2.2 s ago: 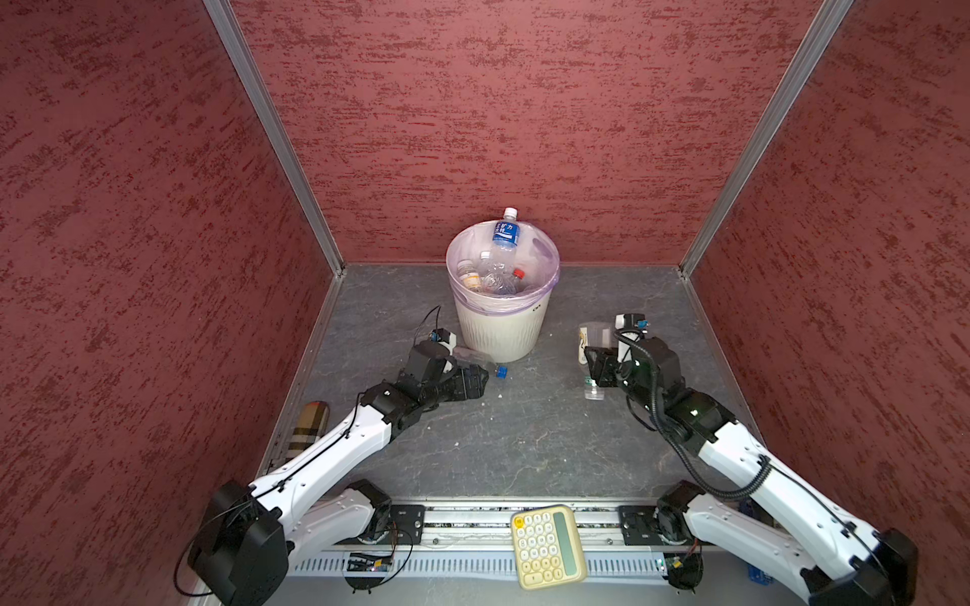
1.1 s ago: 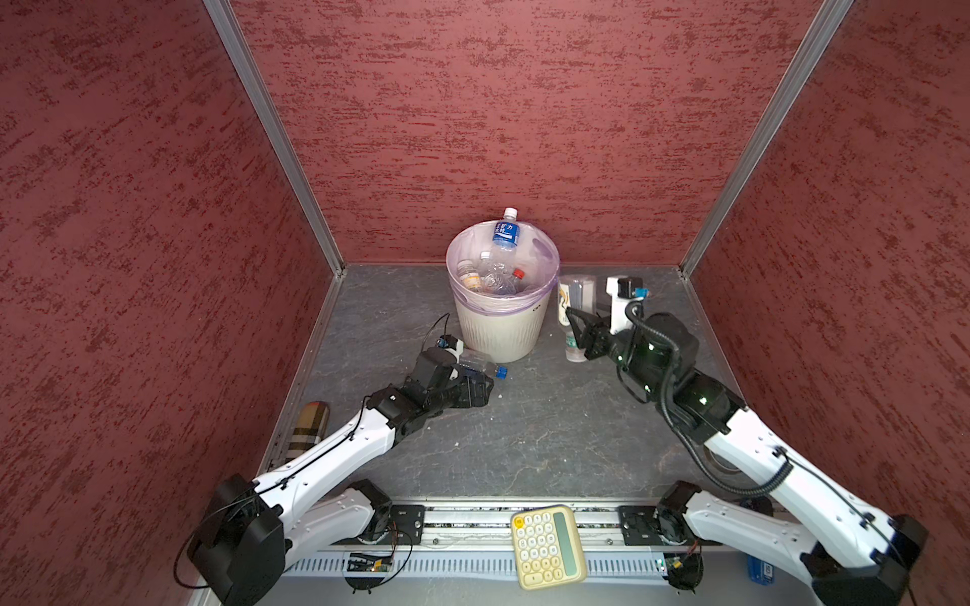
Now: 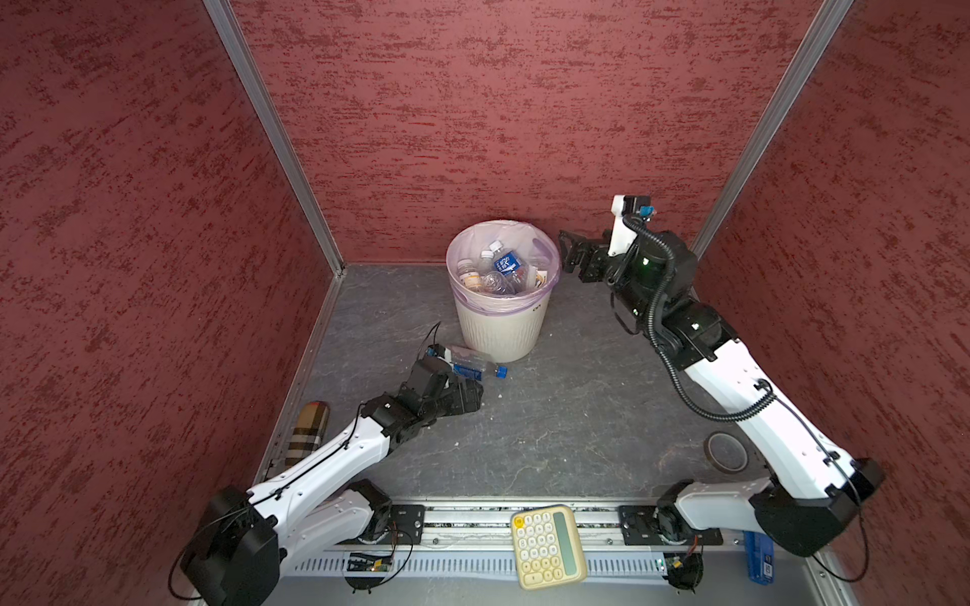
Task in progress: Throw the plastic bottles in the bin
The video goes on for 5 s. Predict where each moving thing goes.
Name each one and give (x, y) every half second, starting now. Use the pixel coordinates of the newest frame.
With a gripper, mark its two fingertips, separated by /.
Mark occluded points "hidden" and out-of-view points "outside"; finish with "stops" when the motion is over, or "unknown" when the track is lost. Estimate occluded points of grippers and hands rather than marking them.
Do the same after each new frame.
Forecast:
clear bottle with blue cap: (474, 365) (474, 365) (474, 365) (474, 365) (474, 367) (474, 368) (466, 374) (453, 385) stops
robot's left gripper: (447, 394)/(482, 390) (451, 383)/(483, 371) (446, 381)/(471, 359) (450, 374)/(470, 348) (450, 370)/(470, 343) (452, 371)/(469, 351) (447, 373)/(464, 355) (437, 383)/(464, 366) (437, 384)/(464, 371) stops
robot's right gripper: (563, 232)/(606, 232) (570, 292)/(610, 291) (565, 334)/(601, 335) stops

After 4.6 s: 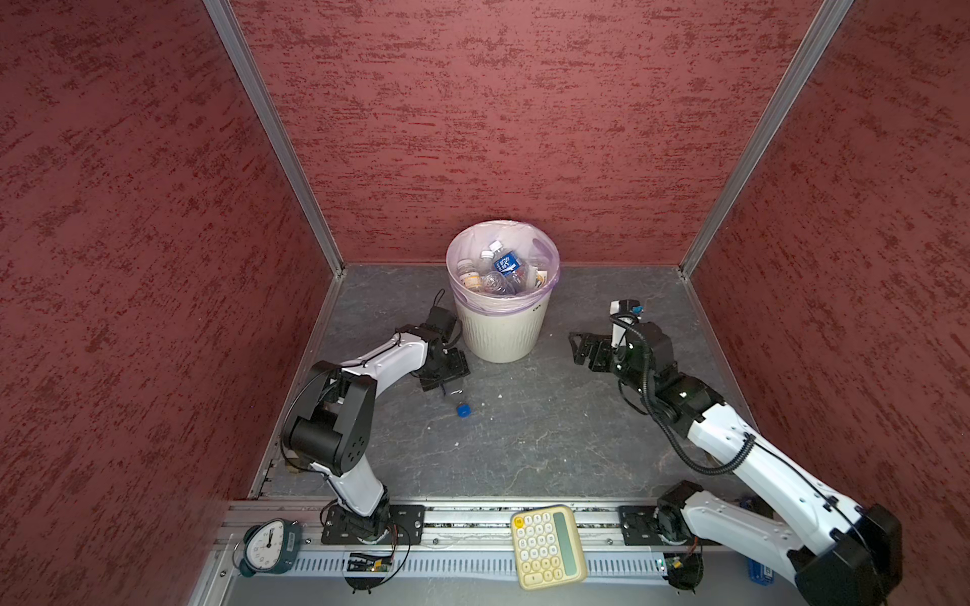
clear bottle with blue cap: (453, 386) (448, 384) (442, 382) (437, 379) (429, 373) (421, 367) (441, 311) (479, 220) (505, 256) stops
robot's left gripper: (440, 384)/(465, 374) (442, 383)/(464, 375) (434, 380)/(456, 371) (427, 374)/(447, 365) (422, 364)/(440, 357) (412, 368)/(431, 363) (416, 340)/(435, 337) (462, 221)/(492, 214) (457, 239)/(490, 232) (425, 259)/(459, 251) (403, 293)/(435, 282)
robot's right gripper: (570, 335)/(605, 338) (570, 336)/(605, 339) (569, 342)/(603, 346) (565, 348)/(597, 351) (563, 351)/(595, 354) (555, 354)/(586, 357) (553, 353)/(583, 355) (558, 357)/(588, 361) (562, 356)/(592, 360) (560, 343)/(593, 346) (571, 331)/(606, 335)

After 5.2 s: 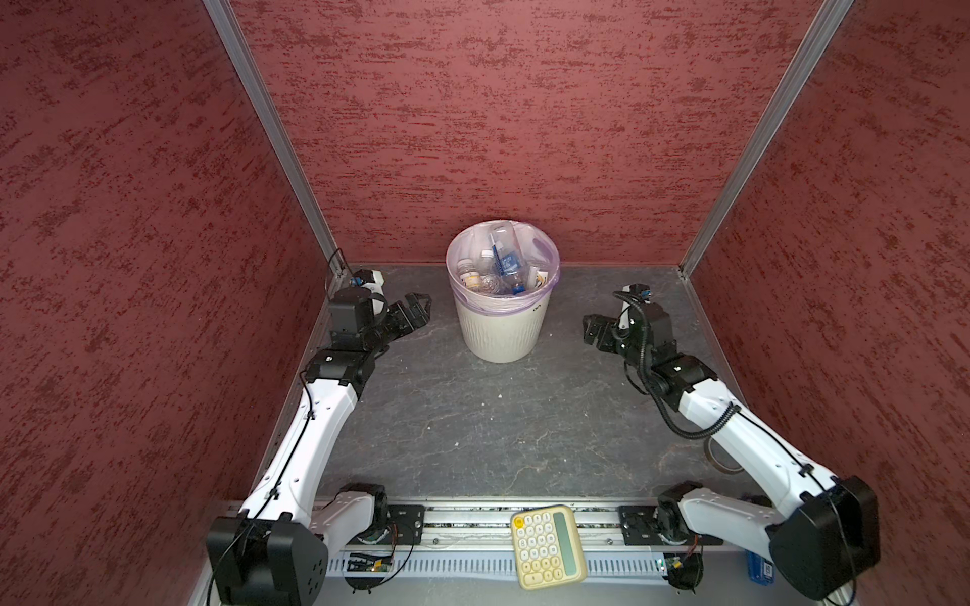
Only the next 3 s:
robot's left gripper: (398, 312)/(429, 298) (390, 326)/(423, 315) (372, 340)/(409, 336) (377, 341)/(411, 338) (386, 337)/(420, 338) stops
robot's right gripper: (585, 318)/(621, 325) (619, 309)/(655, 323) (618, 328)/(655, 336) (621, 325)/(659, 330) (635, 324)/(673, 329) (628, 336)/(664, 339) (629, 335)/(664, 337)

